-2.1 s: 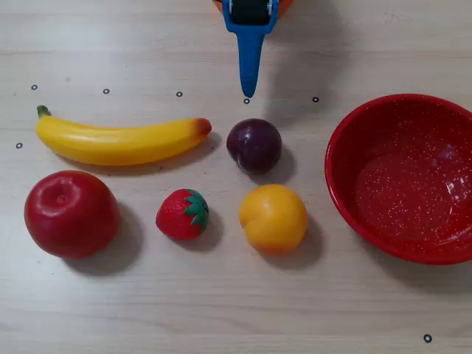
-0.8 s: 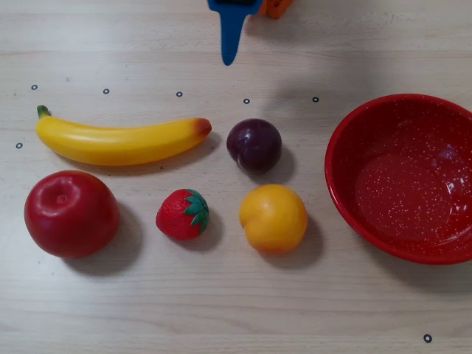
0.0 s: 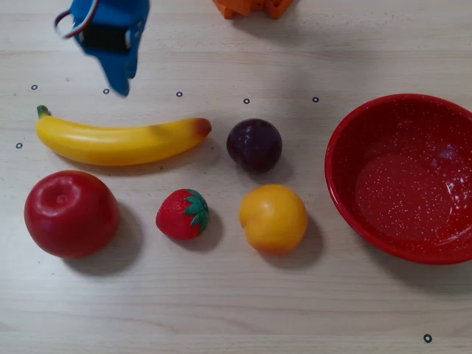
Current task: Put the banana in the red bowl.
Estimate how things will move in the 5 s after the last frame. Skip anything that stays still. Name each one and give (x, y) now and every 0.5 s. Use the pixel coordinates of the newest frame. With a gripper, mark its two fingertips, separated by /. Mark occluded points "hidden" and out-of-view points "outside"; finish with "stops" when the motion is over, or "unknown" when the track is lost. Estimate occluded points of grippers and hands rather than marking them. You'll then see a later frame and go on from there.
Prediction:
yellow banana: (122, 142) (122, 142) (122, 142) (122, 142) (122, 142) (122, 142) (122, 142) (115, 129) (108, 111) (128, 75) (249, 79)
blue robot gripper: (124, 94)/(132, 77) (111, 153)/(125, 90) (118, 178)/(123, 104) (124, 191)/(121, 113) (126, 194)/(122, 116) (122, 186)/(119, 117) (121, 176)/(118, 119) (120, 161)/(118, 118) (117, 144)/(114, 102) (130, 111)/(127, 71) (270, 115)/(251, 78)

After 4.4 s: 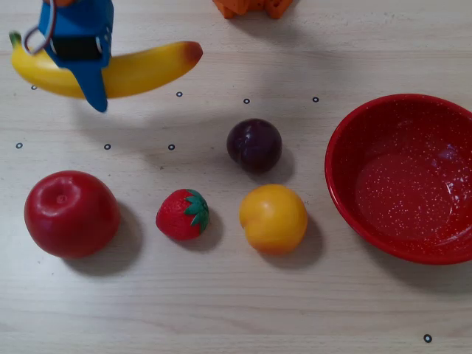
yellow banana: (103, 74) (225, 78) (347, 82) (391, 117) (413, 152) (424, 161) (430, 167) stops
blue robot gripper: (103, 111)/(102, 69) (242, 114)/(226, 77) (381, 118)/(350, 84) (433, 143)/(391, 112) (451, 164)/(407, 139) (427, 150)/(403, 138) (394, 123)/(384, 120) (293, 97)/(291, 93) (251, 94)/(251, 90) (251, 100)/(249, 95) (251, 99)/(251, 94)

